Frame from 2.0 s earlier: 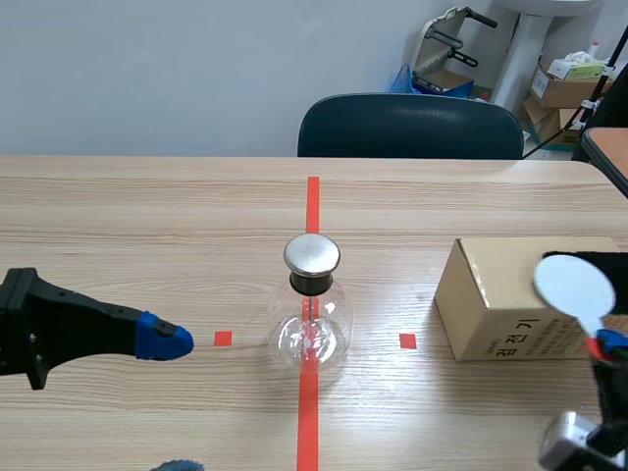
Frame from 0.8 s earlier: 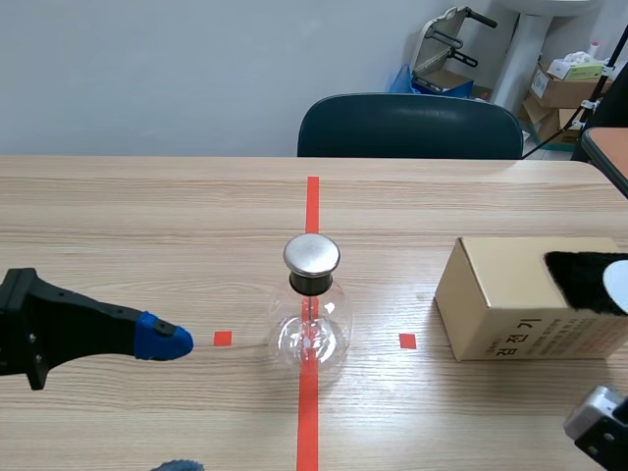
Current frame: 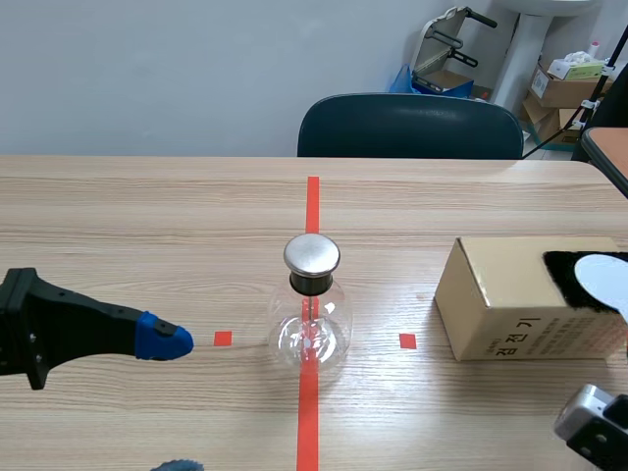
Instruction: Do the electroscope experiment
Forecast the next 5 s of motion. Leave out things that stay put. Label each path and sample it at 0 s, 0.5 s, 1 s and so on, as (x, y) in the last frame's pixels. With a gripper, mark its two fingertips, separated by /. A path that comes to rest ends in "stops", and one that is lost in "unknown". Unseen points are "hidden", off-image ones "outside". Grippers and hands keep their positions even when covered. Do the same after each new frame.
white paddle with red handle: (610, 289) (620, 184) (551, 148) (492, 175) (454, 193) (439, 211) (441, 212) stops
robot's left gripper: (186, 349)/(196, 450) (186, 349)/(196, 450) (186, 347)/(196, 447) (197, 352)/(212, 422) (253, 399)/(253, 399) (264, 370)/(264, 370) (251, 340)/(251, 340) (246, 335)/(246, 335) stops
robot's right gripper: outside outside (573, 191)/(574, 189) (504, 223)/(505, 221) (470, 240)/(471, 239) (452, 252)/(453, 251) (458, 252)/(458, 250) stops

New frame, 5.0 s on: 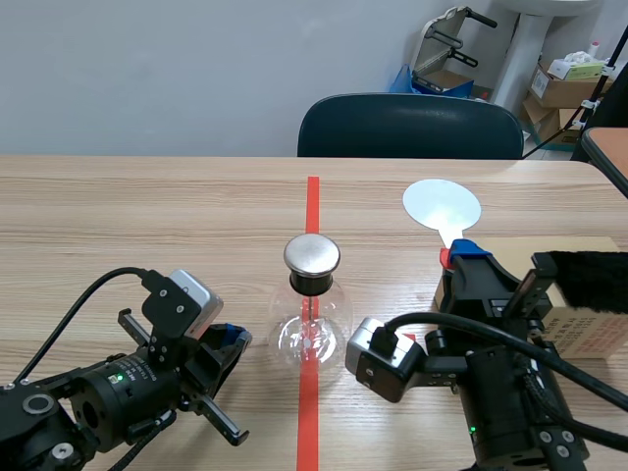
white paddle with red handle: (443, 216) (443, 216) (443, 216) (443, 216) (444, 216) (444, 218) (441, 220) (433, 219) (407, 222) (350, 234) (318, 247)
robot's right gripper: (457, 255)/(458, 253) (457, 255)/(458, 253) (457, 255)/(458, 253) (457, 255)/(458, 253) (458, 255)/(459, 253) (458, 256)/(459, 255) (457, 259)/(458, 257) (450, 258)/(451, 256) (425, 260)/(425, 259) (371, 274)/(371, 273) (340, 289)/(340, 288)

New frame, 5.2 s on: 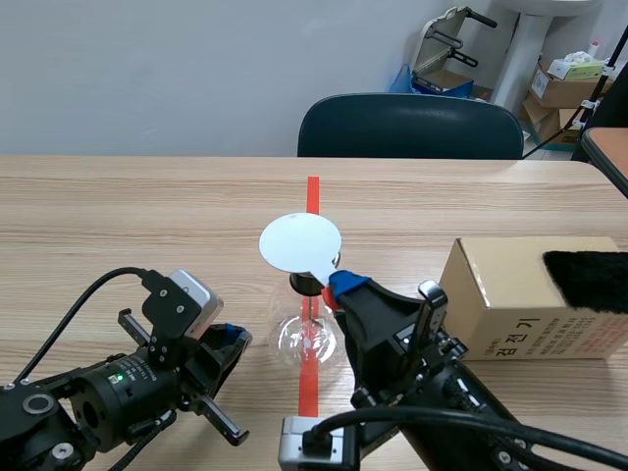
white paddle with red handle: (305, 252) (305, 252) (361, 232) (462, 220) (456, 219) (385, 231) (309, 250) (353, 239) (396, 228) (433, 219) (445, 219)
robot's right gripper: (340, 289)/(340, 288) (340, 289)/(340, 288) (389, 269)/(389, 268) (490, 258)/(491, 257) (486, 258)/(486, 257) (384, 270)/(384, 269) (342, 288)/(342, 287) (340, 289)/(340, 288) (374, 274)/(374, 272) (462, 257)/(462, 256) (476, 257)/(476, 256)

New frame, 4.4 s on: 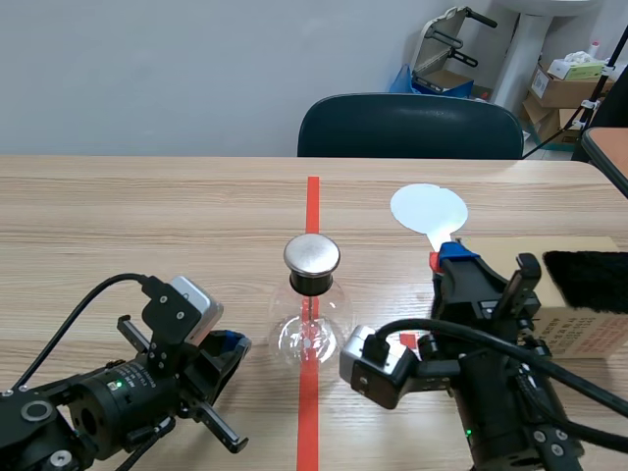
white paddle with red handle: (431, 219) (443, 219) (455, 219) (464, 219) (465, 219) (468, 219) (469, 219) (425, 223) (347, 239) (311, 251) (306, 253)
robot's right gripper: (447, 258)/(448, 257) (476, 257)/(476, 256) (476, 257)/(476, 256) (476, 257)/(476, 256) (476, 257)/(476, 256) (480, 257)/(481, 256) (480, 257)/(481, 256) (452, 259)/(453, 258) (366, 278)/(366, 277) (340, 290)/(340, 289) (340, 290)/(340, 289)

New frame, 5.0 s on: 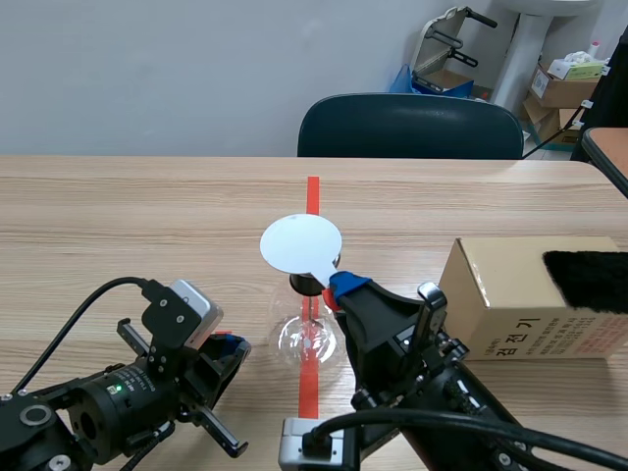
white paddle with red handle: (306, 253) (306, 253) (306, 253) (306, 253) (306, 253) (306, 253) (308, 251) (413, 222) (478, 220) (485, 222) (395, 226)
robot's right gripper: (340, 290)/(340, 289) (340, 290)/(340, 289) (340, 290)/(340, 289) (340, 290)/(340, 289) (340, 290)/(340, 289) (340, 290)/(340, 289) (342, 289)/(342, 288) (429, 261)/(429, 260) (506, 260)/(506, 258) (505, 260)/(506, 258) (413, 264)/(413, 263)

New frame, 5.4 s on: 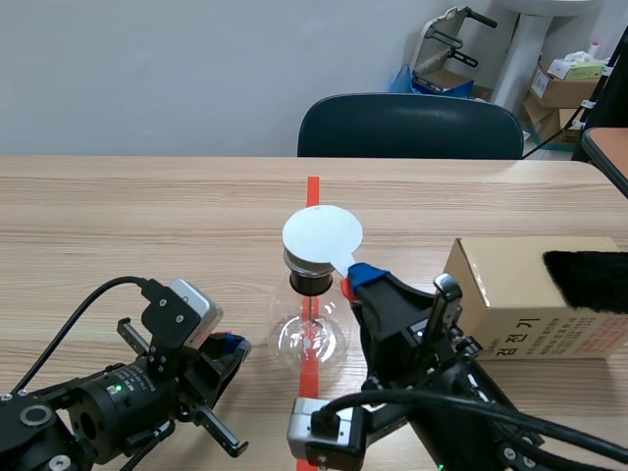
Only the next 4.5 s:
white paddle with red handle: (327, 244) (320, 247) (314, 249) (400, 224) (491, 220) (437, 220) (339, 239) (309, 251) (309, 251) (349, 236)
robot's right gripper: (359, 281)/(359, 280) (347, 287)/(347, 286) (347, 287)/(347, 286) (418, 263)/(418, 261) (498, 259)/(499, 258) (453, 258)/(453, 257) (368, 277)/(368, 276) (344, 289)/(344, 288) (344, 289)/(344, 288) (371, 276)/(372, 274)

